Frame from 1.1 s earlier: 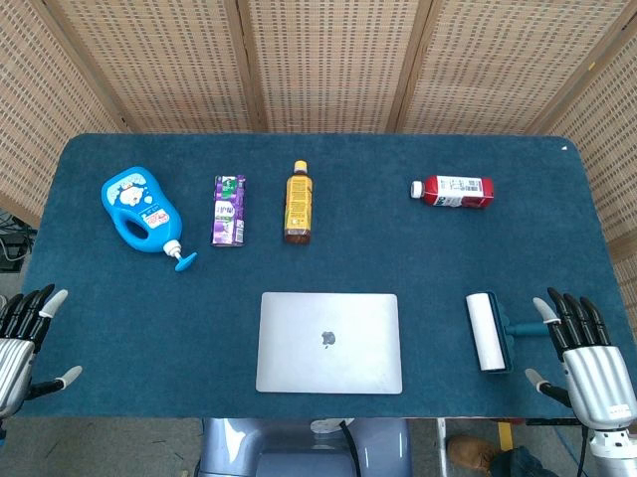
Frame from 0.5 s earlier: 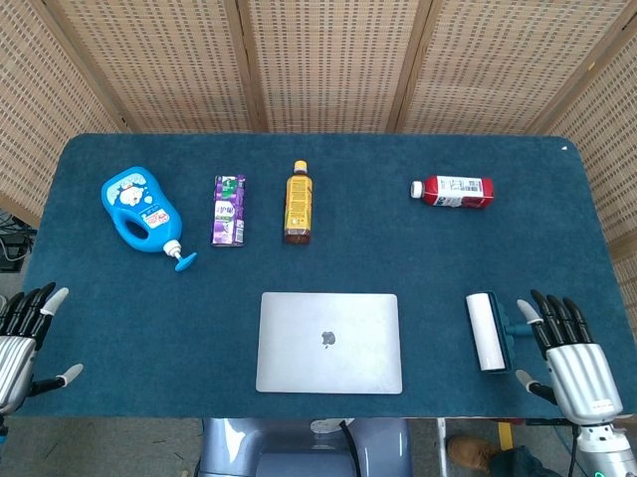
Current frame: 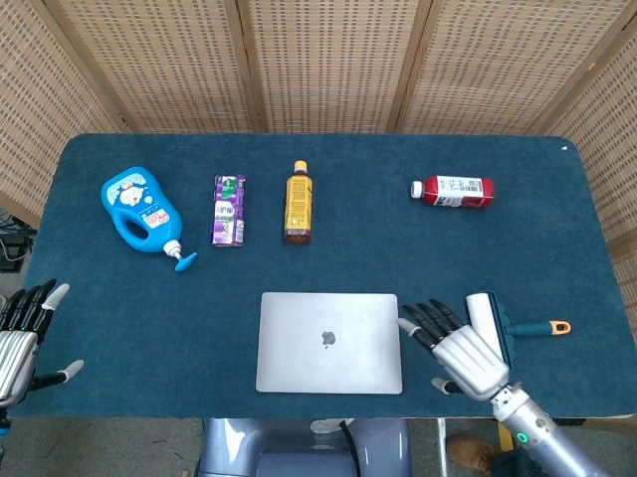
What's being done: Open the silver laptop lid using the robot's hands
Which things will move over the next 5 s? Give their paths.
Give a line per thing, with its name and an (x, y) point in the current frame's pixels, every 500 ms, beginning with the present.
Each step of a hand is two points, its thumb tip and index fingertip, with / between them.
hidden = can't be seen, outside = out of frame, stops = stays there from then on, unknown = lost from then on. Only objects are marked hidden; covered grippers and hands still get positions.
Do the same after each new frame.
silver laptop: (329, 343) (329, 343) (329, 343) (329, 343) (328, 341) (324, 328) (324, 302) (329, 292) stops
left robot hand: (82, 363)/(68, 286) (83, 358)/(68, 281) (80, 354)/(65, 277) (80, 351)/(64, 275) (81, 352)/(65, 275) (82, 352)/(69, 276) (87, 349)/(78, 274) (118, 336)/(133, 267) (175, 321)/(205, 299) (218, 326)/(247, 311) (246, 330)/(268, 319)
right robot hand: (434, 381)/(400, 321) (364, 403)/(309, 364) (336, 399)/(289, 368) (331, 396)/(282, 366) (331, 394)/(281, 365) (328, 381)/(280, 357) (322, 341)/(282, 321) (334, 318)/(293, 286) (342, 309)/(301, 270) (340, 307)/(299, 267) (338, 304)/(296, 265)

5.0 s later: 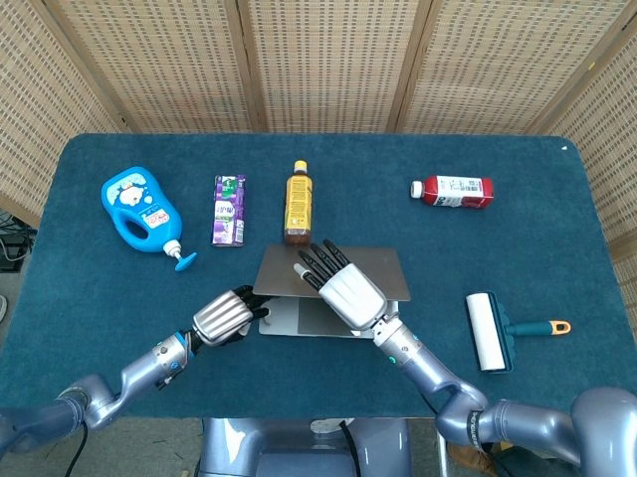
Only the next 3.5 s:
silver laptop: (330, 292) (330, 292) (331, 286) (331, 274) stops
left robot hand: (246, 330)/(268, 319) (256, 336)/(280, 326) (259, 337)/(282, 327) (261, 337)/(283, 327) (260, 337)/(282, 327) (254, 337)/(279, 323) (222, 324)/(248, 291) (132, 320)/(131, 252)
right robot hand: (338, 304)/(296, 265) (339, 294)/(297, 256) (348, 263)/(313, 225) (367, 224)/(345, 181) (387, 214)/(368, 168) (386, 220)/(366, 172) (413, 246)/(395, 194) (476, 285)/(469, 219)

